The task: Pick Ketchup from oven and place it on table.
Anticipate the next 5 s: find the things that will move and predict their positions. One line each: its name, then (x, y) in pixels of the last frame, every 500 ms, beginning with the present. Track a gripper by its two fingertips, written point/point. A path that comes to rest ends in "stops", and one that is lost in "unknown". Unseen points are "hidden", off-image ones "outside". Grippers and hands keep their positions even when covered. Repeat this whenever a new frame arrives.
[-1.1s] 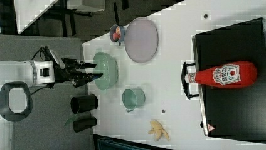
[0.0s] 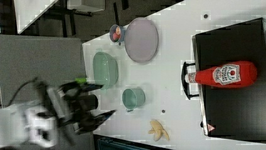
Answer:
red ketchup bottle: (224, 75) (224, 75) (224, 75) (224, 75) (227, 74) (229, 72) (218, 77) (201, 80) (168, 78) (136, 76) (117, 76)
black robot gripper: (104, 86)/(116, 110) (152, 73)/(162, 101) (185, 64)/(192, 93) (212, 56)/(215, 86) (218, 59)/(220, 85) (222, 63)/(224, 85) (210, 67)/(214, 90) (193, 70)/(198, 91) (162, 69)/(169, 87) (132, 69)/(139, 82) (115, 69)/(123, 79)

